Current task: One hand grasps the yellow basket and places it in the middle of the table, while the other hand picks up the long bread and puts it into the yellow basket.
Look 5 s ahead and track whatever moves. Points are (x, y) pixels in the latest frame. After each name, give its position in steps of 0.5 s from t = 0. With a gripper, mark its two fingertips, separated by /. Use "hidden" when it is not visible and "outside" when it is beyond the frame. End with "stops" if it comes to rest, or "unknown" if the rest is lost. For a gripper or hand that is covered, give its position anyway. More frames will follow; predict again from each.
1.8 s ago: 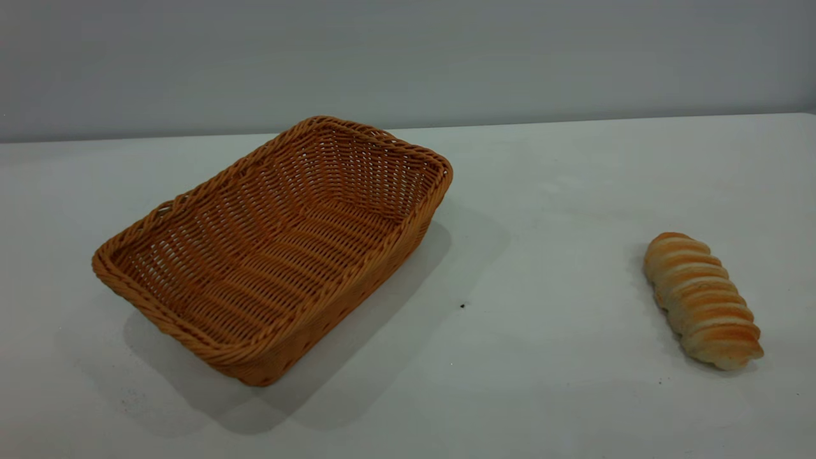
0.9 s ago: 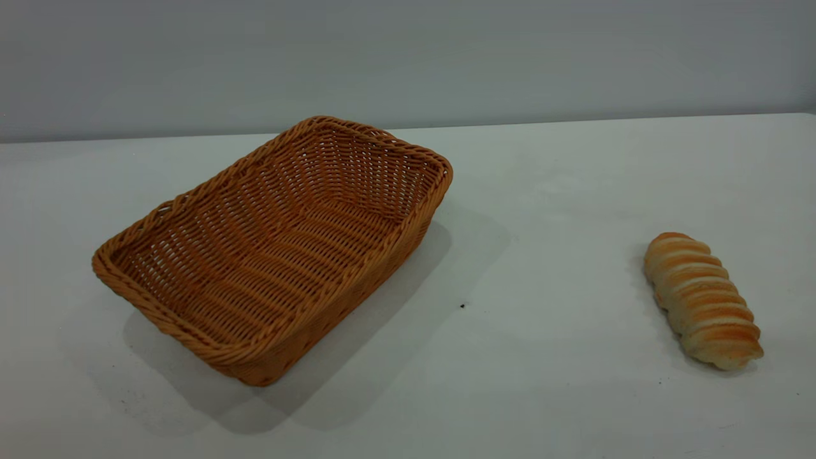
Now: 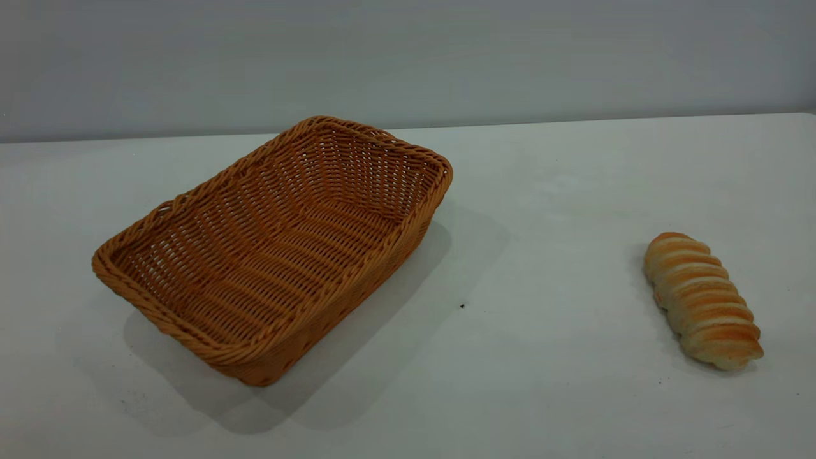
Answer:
yellow-brown wicker basket: (273, 250) (273, 250) (273, 250) (273, 250) (273, 250) (273, 250) (281, 247) (328, 266) (346, 256) (346, 281) (350, 297)
robot's left gripper: outside outside outside outside (18, 299)/(93, 261) (86, 301)/(150, 262) (125, 312)/(184, 276) (178, 298)/(190, 291) (183, 240)/(194, 234) (184, 256)/(195, 252) (210, 290)/(220, 287)

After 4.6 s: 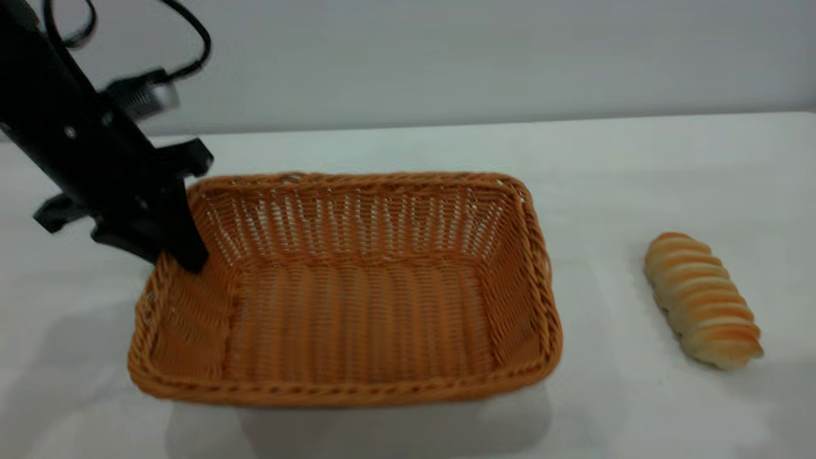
yellow-brown wicker basket: (345, 289) (351, 299) (356, 308) (361, 317) stops
long ridged bread: (702, 301) (702, 301) (702, 301) (702, 301) (702, 301) (702, 301) (705, 303) (687, 298) (596, 264) (506, 230) (466, 265)
robot's left gripper: (189, 268)/(199, 265) (211, 291)/(221, 288) (186, 287)/(239, 273) (165, 169)/(214, 155) (121, 43)/(173, 24) outside outside outside outside outside outside
robot's right gripper: outside outside (804, 127)/outside (737, 234)/(814, 218) (692, 268)/(757, 256) (671, 274)/(729, 262) (668, 306)/(722, 294) (701, 306)/(707, 304) (703, 209)/(710, 208) (524, 193)/(531, 190) (450, 267)/(467, 255)

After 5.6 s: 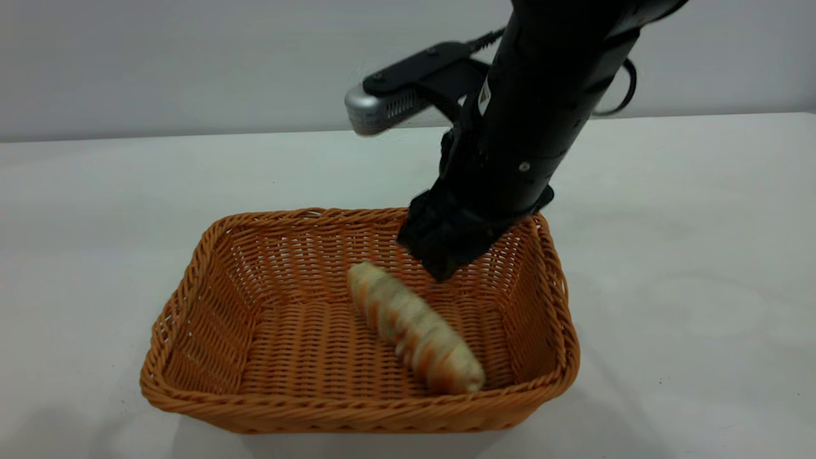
long ridged bread: (416, 329) (389, 346) stops
robot's right gripper: (435, 268)/(478, 236) (475, 155)/(508, 129) (606, 30)/(647, 5) outside outside outside outside outside outside outside outside

